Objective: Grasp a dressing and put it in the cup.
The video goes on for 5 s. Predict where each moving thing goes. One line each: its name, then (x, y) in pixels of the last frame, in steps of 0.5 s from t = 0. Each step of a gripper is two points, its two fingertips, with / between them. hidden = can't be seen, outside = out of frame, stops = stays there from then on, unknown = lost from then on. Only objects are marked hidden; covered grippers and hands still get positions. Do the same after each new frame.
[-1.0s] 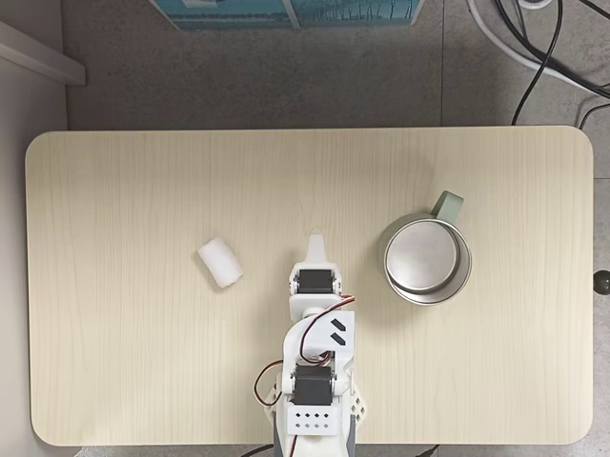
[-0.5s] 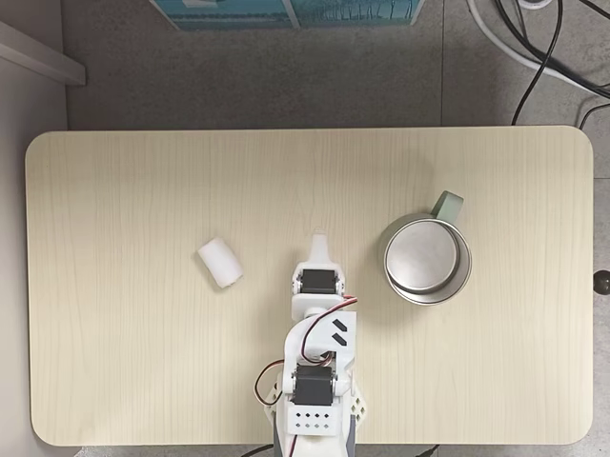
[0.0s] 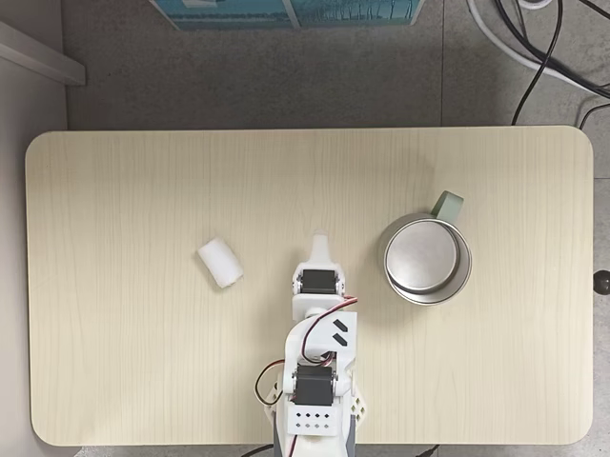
white gauze dressing roll: (220, 263) (220, 263) (220, 263) (220, 263) hidden hidden hidden hidden (221, 207) (358, 218) (424, 263)
white robot gripper: (320, 234)/(320, 229) (312, 238)/(315, 235) (254, 258)/(268, 252) (216, 279)/(243, 267) (207, 277)/(242, 259) (202, 275)/(239, 253) (206, 266)/(232, 248) (191, 250)/(217, 233) (210, 213)/(232, 204) (353, 212)/(363, 228) (429, 253)/(421, 275)

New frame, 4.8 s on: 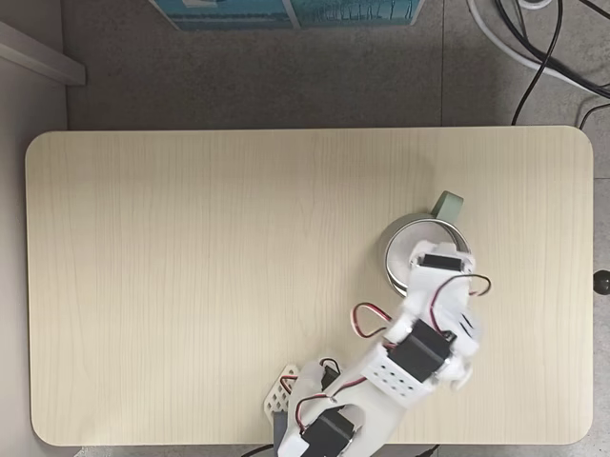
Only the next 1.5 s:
white gauze dressing roll: (425, 261) (422, 266) (416, 257) (413, 252)
white robot gripper: (430, 251)/(422, 273) (429, 255)/(420, 277) (446, 240)/(423, 279) (457, 230)/(424, 280)

